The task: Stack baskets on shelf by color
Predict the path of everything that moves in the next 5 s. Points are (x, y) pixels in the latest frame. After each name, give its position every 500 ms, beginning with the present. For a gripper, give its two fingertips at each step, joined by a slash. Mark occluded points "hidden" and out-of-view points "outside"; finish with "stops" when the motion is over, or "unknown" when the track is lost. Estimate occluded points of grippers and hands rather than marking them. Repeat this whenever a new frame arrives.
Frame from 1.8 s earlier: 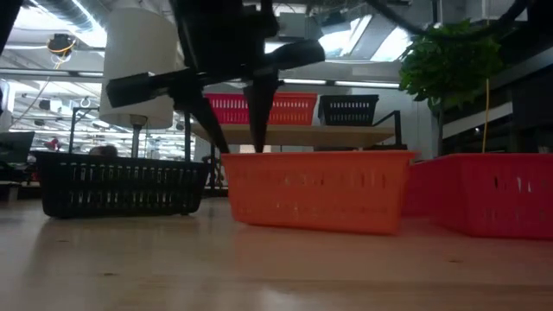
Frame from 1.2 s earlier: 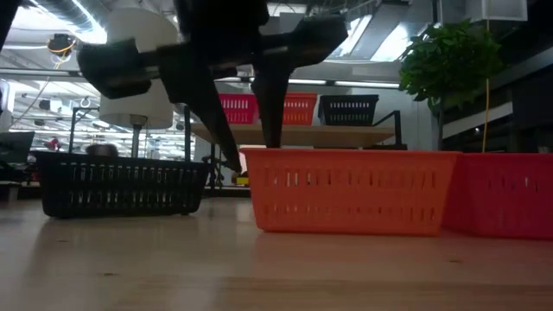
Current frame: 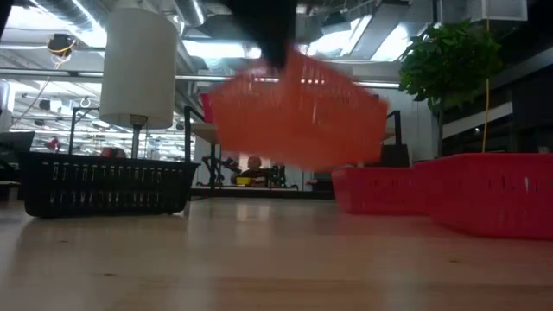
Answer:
orange plastic basket: (299, 112) (341, 3) (288, 52) (283, 73) (281, 80) (281, 86) (288, 105) stops
black plastic basket: (108, 184) (108, 184) (108, 184) (108, 184) (108, 184) (108, 184) (108, 184) (108, 184) (108, 184) (108, 184) (146, 186)
robot's left gripper: (285, 63)/(285, 63) outside (307, 23)/(307, 23) (302, 48)/(302, 48) (302, 64)/(302, 64) (303, 68)/(303, 68) (304, 66)/(305, 66) (249, 59)/(247, 54) (127, 102)/(117, 99) (54, 127)/(47, 128) (162, 158)/(163, 154)

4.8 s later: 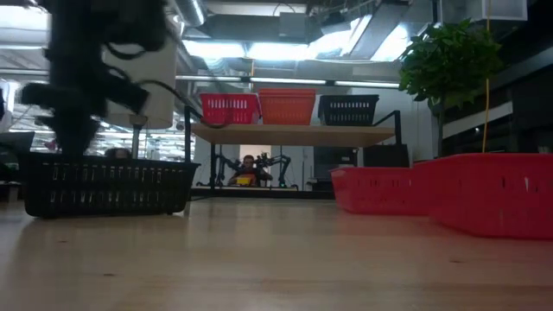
black plastic basket: (108, 184) (204, 188) (225, 189) (366, 192) (383, 193) (383, 193) (383, 193) (377, 180) (369, 165) (362, 145) (360, 106)
pink plastic basket: (391, 190) (391, 190) (391, 190) (418, 190) (425, 190) stops
pink plastic basket: (494, 195) (494, 195) (494, 195) (512, 195) (517, 195) stops
robot's left gripper: (76, 173)/(73, 174) (186, 106)/(186, 100) (92, 224)/(89, 223) (313, 112)/(316, 109) (190, 126)/(189, 127) (125, 99)/(124, 99) (162, 106)/(160, 104) (169, 102)/(167, 100) stops
robot's right gripper: outside outside outside outside (547, 50)/(518, 60) (437, 92)/(428, 96) (373, 143)/(377, 141) (367, 177)/(372, 170) (376, 221)/(378, 215) (354, 149)/(354, 149) (365, 6)/(365, 6)

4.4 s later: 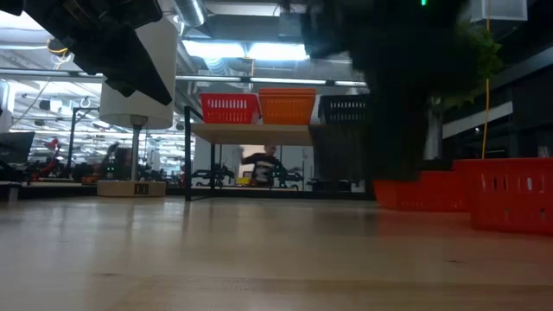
black plastic basket: (363, 153) (360, 114) (358, 75) (355, 52) (351, 76) (349, 93) (348, 100) (349, 105) stops
pink plastic basket: (425, 190) (425, 190) (425, 190) (425, 190) (425, 190) (425, 190) (425, 190) (425, 190) (425, 190) (409, 189) (383, 188)
robot's right gripper: (367, 181)/(367, 181) (359, 14)/(359, 14) (362, 4)/(362, 4) (360, 67)/(360, 67) (352, 86)/(352, 86) (351, 97)/(351, 97) (347, 74)/(347, 76) (357, 89)/(358, 89) (376, 77)/(377, 81) (470, 103)/(467, 105) (508, 162)/(521, 155)

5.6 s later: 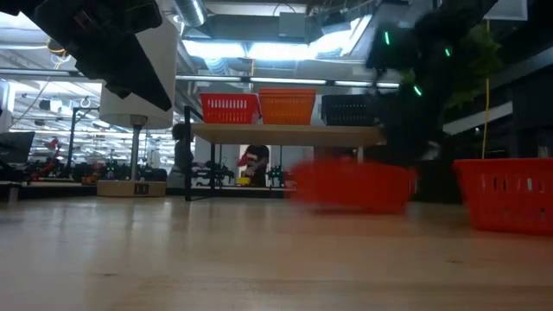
pink plastic basket: (352, 186) (291, 186) (278, 187) (312, 188) (317, 188) (283, 137) (229, 50) (222, 55) (226, 76) (229, 86) (229, 100)
robot's left gripper: (171, 105)/(170, 103) (185, 117)/(180, 115) (192, 154)/(173, 162) (226, 136)/(209, 148) (266, 162)/(251, 175) (238, 188)/(228, 194) (203, 66)/(203, 66) (221, 26)/(221, 26) (230, 71)/(230, 71) (231, 85)/(231, 85) (229, 87)/(228, 87)
robot's right gripper: (388, 183)/(397, 184) (348, 94)/(353, 103) outside outside outside outside outside outside outside outside outside

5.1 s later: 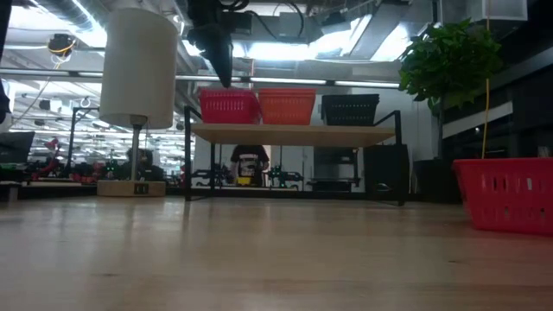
pink plastic basket: (517, 195) (517, 195) (517, 195) (517, 195) (416, 193) (349, 191) (349, 191) (349, 191) (356, 191) (334, 190) (288, 147)
robot's left gripper: (230, 86)/(229, 86) (232, 48)/(231, 46) (220, 20)/(218, 15) (222, 18)/(219, 11) (231, 23)/(229, 16) (249, 102)/(240, 103) (279, 150)/(267, 155) (291, 152)/(279, 157) (291, 166)/(278, 171) (288, 190)/(273, 195) (240, 149)/(240, 149)
robot's right gripper: outside outside outside outside (491, 168)/(496, 181) (475, 48)/(463, 81) outside outside outside outside outside

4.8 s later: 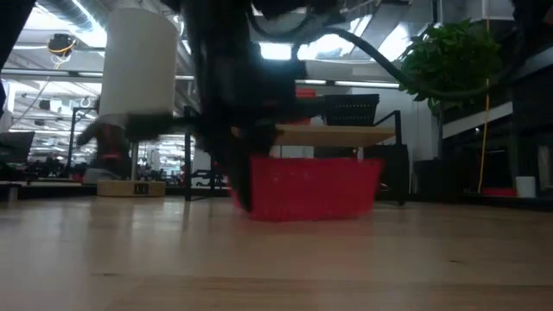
pink plastic basket: (307, 188) (259, 85) (222, 14) (227, 68) (227, 84) (224, 88) (225, 90) (225, 89) (225, 89) (224, 95) (224, 103)
robot's left gripper: (253, 208)/(253, 208) outside outside (242, 72)/(242, 72) (245, 86)/(245, 86) (243, 87)/(243, 87) (242, 87)/(242, 86) (254, 48)/(255, 48) (260, 76)/(262, 76) (265, 85)/(266, 85) (268, 61)/(269, 58)
robot's right gripper: outside outside/(545, 11) outside/(544, 29) outside/(544, 30) outside/(547, 30) outside/(548, 30) outside stops

